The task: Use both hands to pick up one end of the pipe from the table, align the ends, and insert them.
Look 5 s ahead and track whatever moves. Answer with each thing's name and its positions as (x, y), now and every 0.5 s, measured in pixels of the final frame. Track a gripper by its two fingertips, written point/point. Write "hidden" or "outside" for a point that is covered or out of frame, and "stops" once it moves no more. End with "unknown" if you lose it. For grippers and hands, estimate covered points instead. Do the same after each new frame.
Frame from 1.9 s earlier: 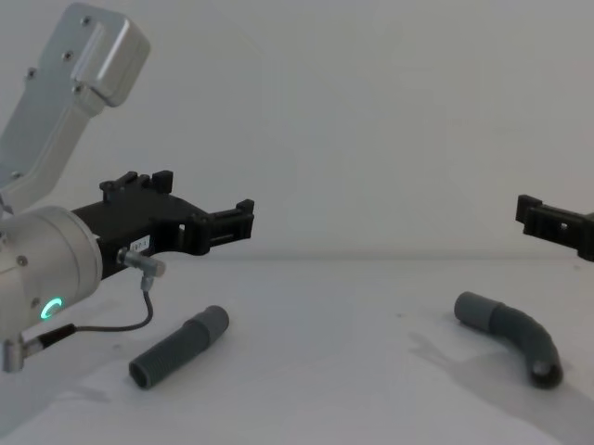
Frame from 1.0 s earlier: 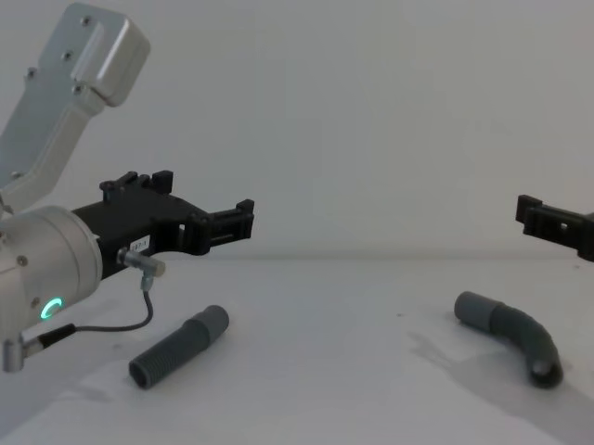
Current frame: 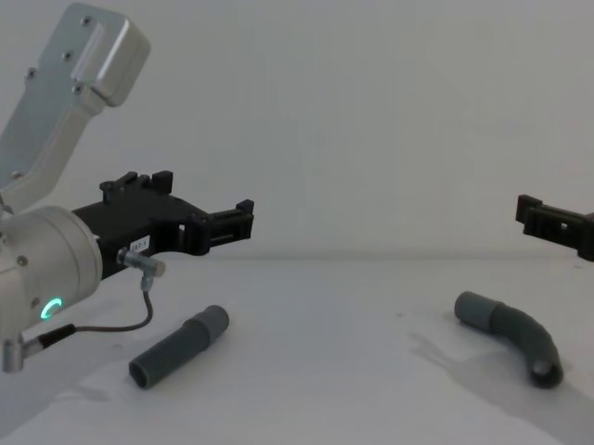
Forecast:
left gripper: (247, 218)/(164, 183) (233, 245)/(149, 215) (218, 279)/(134, 254) (208, 310)/(129, 287) (205, 325)/(132, 302) (215, 328)/(142, 304) (230, 333)/(156, 305) (232, 337)/(163, 307) (236, 340)/(168, 310) (239, 343)/(172, 314) (239, 345)/(176, 318)

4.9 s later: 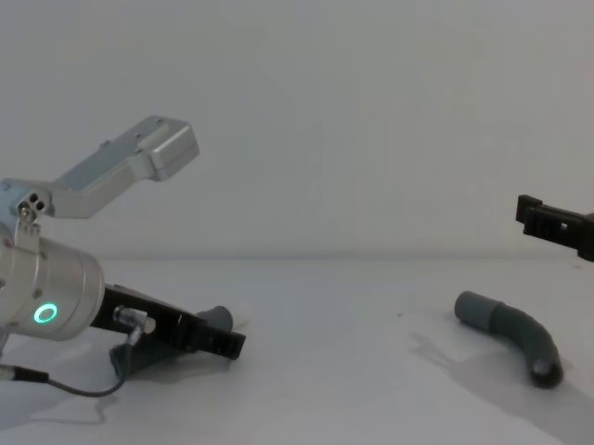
left gripper: (240, 346)/(175, 317) (231, 342)/(184, 323) (227, 341)/(189, 324) (223, 340)/(194, 325) stops
right gripper: (523, 210)/(592, 197) (523, 210)/(592, 197) (512, 214)/(586, 200) (500, 219)/(577, 203) (490, 229)/(569, 212) (491, 259)/(559, 245) (492, 287)/(550, 275) (490, 310)/(544, 297) (490, 329)/(539, 315) (494, 333)/(536, 318) (498, 338)/(533, 322)

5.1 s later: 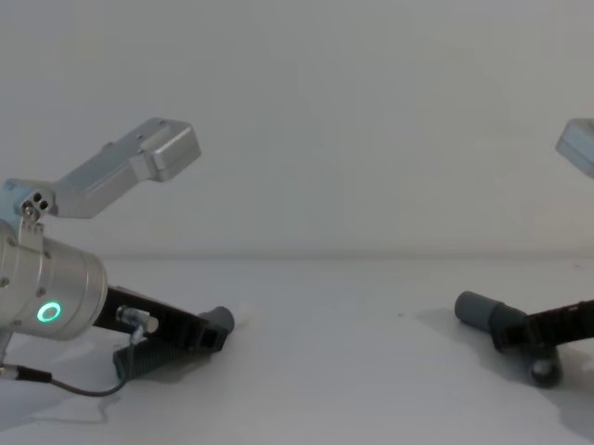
gray hose with white connector: (181, 341) (183, 340) (200, 311) (226, 273) (246, 250) (256, 242) (268, 236) (283, 245) (298, 254) (310, 263) (309, 268)
curved gray corrugated hose: (516, 331) (519, 330) (515, 304) (510, 268) (511, 253) (518, 259) (523, 264) (523, 270) (523, 276) (522, 282) (518, 285)
left gripper: (220, 339)/(199, 326) (223, 339)/(201, 326) (240, 313)/(220, 298) (265, 281)/(243, 260) (282, 263)/(260, 236) (291, 257)/(274, 225) (302, 253)/(287, 219) (317, 263)/(303, 227) (332, 272)/(318, 236) (344, 281)/(330, 244) (342, 286)/(329, 248)
right gripper: (498, 338)/(533, 323) (505, 336)/(527, 323) (501, 309)/(520, 297) (494, 273)/(523, 260) (496, 260)/(534, 240) (508, 269)/(544, 242) (517, 278)/(551, 244) (517, 284)/(551, 250) (516, 291)/(550, 255) (514, 296)/(548, 260) (506, 299)/(540, 263)

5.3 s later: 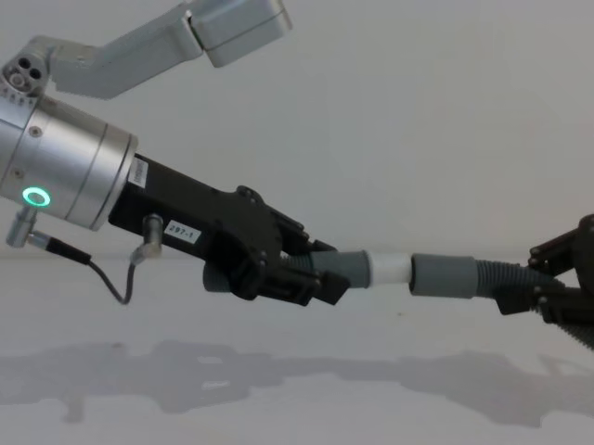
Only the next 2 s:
gray hose with white connector: (308, 272) (318, 274) stops
left gripper: (342, 288)/(328, 251) (350, 290)/(338, 255) (352, 290)/(339, 254) stops
right gripper: (501, 300)/(535, 265) (499, 298)/(533, 262) (497, 295)/(530, 260) (495, 292)/(527, 258) (493, 289)/(525, 257)

